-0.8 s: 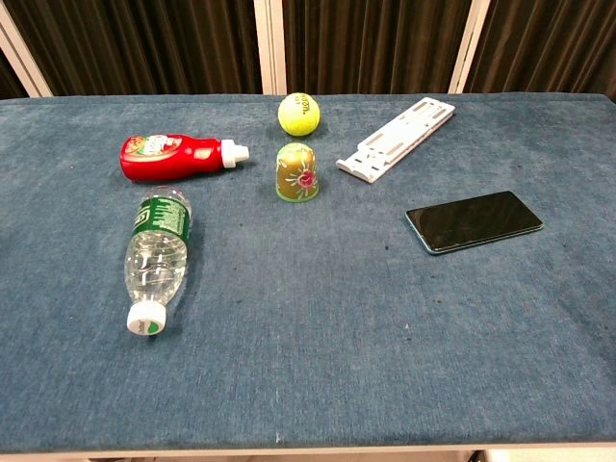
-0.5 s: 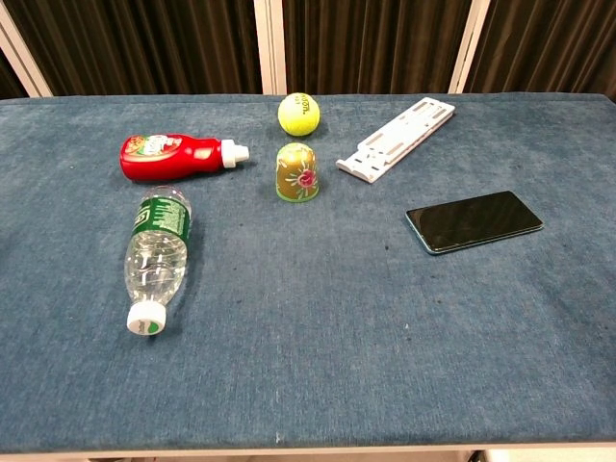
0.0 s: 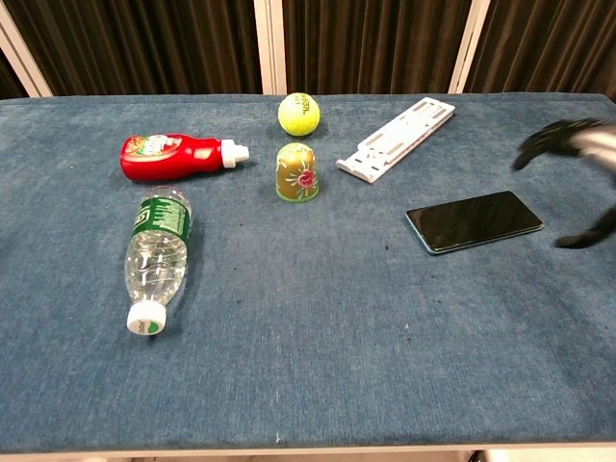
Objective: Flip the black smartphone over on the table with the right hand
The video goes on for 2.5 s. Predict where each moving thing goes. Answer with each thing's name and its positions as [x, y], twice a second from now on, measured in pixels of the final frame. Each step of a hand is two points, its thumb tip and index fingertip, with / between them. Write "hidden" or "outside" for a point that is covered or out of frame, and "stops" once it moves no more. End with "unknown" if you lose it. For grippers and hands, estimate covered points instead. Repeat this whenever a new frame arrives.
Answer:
black smartphone with teal back: [474, 221] [474, 221] [472, 217] [472, 212] [506, 225] [475, 222]
right robot hand: [556, 244]/[515, 167] [501, 246]/[472, 193] [496, 237]/[466, 198] [491, 221]/[462, 204] [528, 218]/[500, 208] [497, 209]/[447, 178]

